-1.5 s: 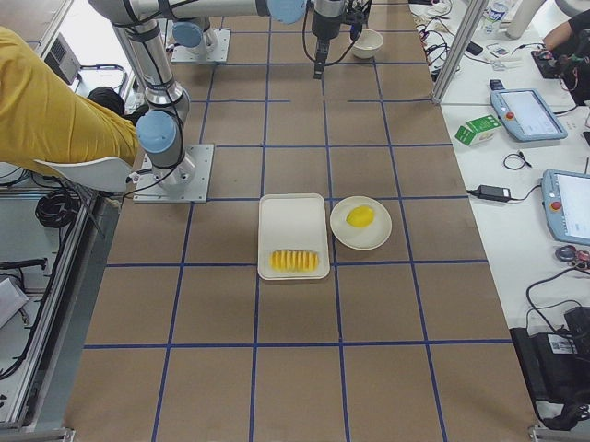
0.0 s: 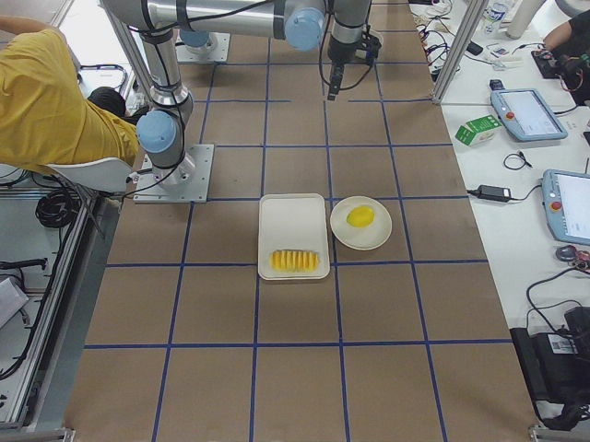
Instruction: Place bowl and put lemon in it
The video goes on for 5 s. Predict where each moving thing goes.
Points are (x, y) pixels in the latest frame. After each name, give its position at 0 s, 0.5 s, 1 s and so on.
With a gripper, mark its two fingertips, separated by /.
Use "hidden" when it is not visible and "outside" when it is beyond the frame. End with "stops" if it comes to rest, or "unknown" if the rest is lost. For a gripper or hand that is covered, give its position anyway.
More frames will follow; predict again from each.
white bowl: (367, 43) (366, 44) (365, 44) (357, 52) (347, 62) (336, 71) (328, 82) (326, 89) stops
yellow lemon: (360, 216) (360, 216) (360, 216) (359, 216) (357, 216) (354, 216) (353, 188) (351, 146) (347, 105) (338, 78) (333, 75)
robot's left gripper: (360, 5)/(363, 16) (361, 27)/(364, 36) (361, 35)/(362, 37) (361, 33)/(361, 33) (352, 38)/(352, 38) (334, 63)/(334, 63) (324, 77)/(324, 77) (330, 66)/(332, 71) (331, 16)/(333, 26) outside outside
robot's right gripper: (344, 104)/(343, 126) (360, 147)/(362, 169) (366, 177)/(371, 200) (365, 196)/(370, 219) (361, 205)/(366, 228) (355, 209)/(359, 224) (356, 180)/(358, 195) (356, 135)/(356, 149) (352, 101)/(352, 114) (343, 71)/(341, 83) (337, 70)/(336, 82)

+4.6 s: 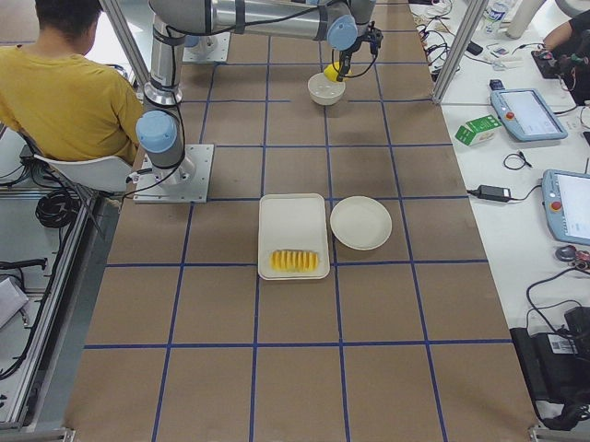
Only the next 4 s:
yellow lemon: (336, 72) (333, 76) (330, 79) (329, 83) (328, 87) stops
robot's right gripper: (340, 67)/(339, 80) (336, 71)/(336, 83) (332, 74)/(331, 86) (329, 81)/(329, 92) (328, 82)/(327, 94) (329, 71)/(328, 87) (334, 69)/(329, 86) (317, 66)/(312, 82) (308, 60)/(306, 77)

